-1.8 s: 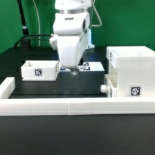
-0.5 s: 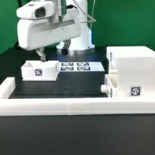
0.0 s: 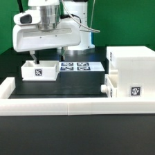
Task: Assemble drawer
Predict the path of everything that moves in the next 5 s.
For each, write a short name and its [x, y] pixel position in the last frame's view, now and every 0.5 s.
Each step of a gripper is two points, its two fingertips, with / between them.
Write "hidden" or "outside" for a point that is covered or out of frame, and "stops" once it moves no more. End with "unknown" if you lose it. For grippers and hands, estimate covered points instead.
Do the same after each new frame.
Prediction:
white drawer with knob: [40, 70] [40, 70] [40, 70] [40, 70] [40, 70] [41, 70] [45, 69] [49, 64] [49, 66] [58, 69] [63, 71]
gripper: [38, 64]/[58, 61] [44, 66]/[65, 65] [52, 73]/[73, 72] [47, 74]/[67, 73] [52, 73]/[59, 73] [55, 73]/[56, 73] [59, 71]/[60, 71] [63, 65]/[64, 65] [62, 67]/[63, 67] [65, 67]/[66, 67] [64, 68]/[64, 68]

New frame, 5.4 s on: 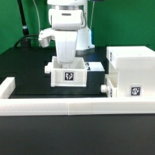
white drawer with knob: [68, 72] [74, 70] [77, 70] [82, 71] [87, 72] [94, 72] [94, 73] [98, 73] stops
gripper: [65, 69]/[65, 69] [72, 68]/[72, 67] [76, 68]/[76, 68] [81, 69]/[81, 69] [85, 70]/[85, 70] [90, 70]/[90, 70] [91, 71]/[91, 70] [94, 71]/[94, 70] [93, 71]/[93, 71] stops

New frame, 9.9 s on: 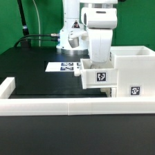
white drawer with knob: [99, 73] [102, 73] [104, 73] [104, 73] [104, 73] [104, 73] [104, 73] [111, 73] [117, 72] [124, 72] [127, 72]
gripper: [94, 71]/[94, 71] [97, 71]/[97, 71] [98, 71]/[98, 71] [100, 69]/[98, 62] [88, 50]/[86, 44] [77, 52]/[75, 46] [72, 71]/[72, 62] [78, 73]/[79, 63] [92, 74]/[94, 64] [99, 75]/[101, 64] [96, 75]/[100, 64]

